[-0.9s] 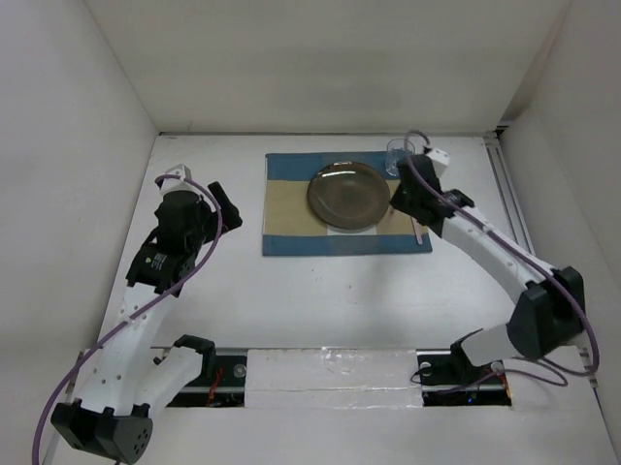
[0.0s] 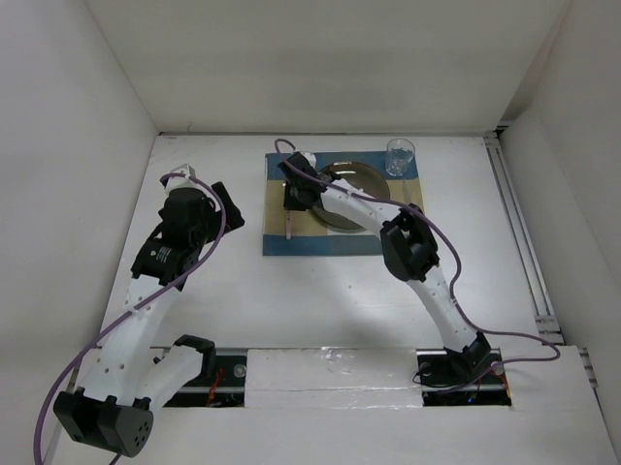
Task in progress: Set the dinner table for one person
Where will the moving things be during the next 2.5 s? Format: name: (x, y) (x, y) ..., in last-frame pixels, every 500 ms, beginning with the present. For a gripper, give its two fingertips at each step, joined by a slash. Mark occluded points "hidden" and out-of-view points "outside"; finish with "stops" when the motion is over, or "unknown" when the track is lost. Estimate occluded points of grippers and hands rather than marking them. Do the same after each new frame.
robot's left gripper: (203, 225)/(237, 211) (203, 226)/(238, 211) (204, 226)/(238, 211) (205, 226)/(239, 211) (205, 226)/(240, 211) (184, 228)/(218, 208)
robot's right gripper: (288, 207)/(289, 207) (289, 207)/(290, 207) (288, 209)/(290, 209) (287, 209)/(289, 210) (281, 204)/(293, 207) (314, 166)/(350, 167)

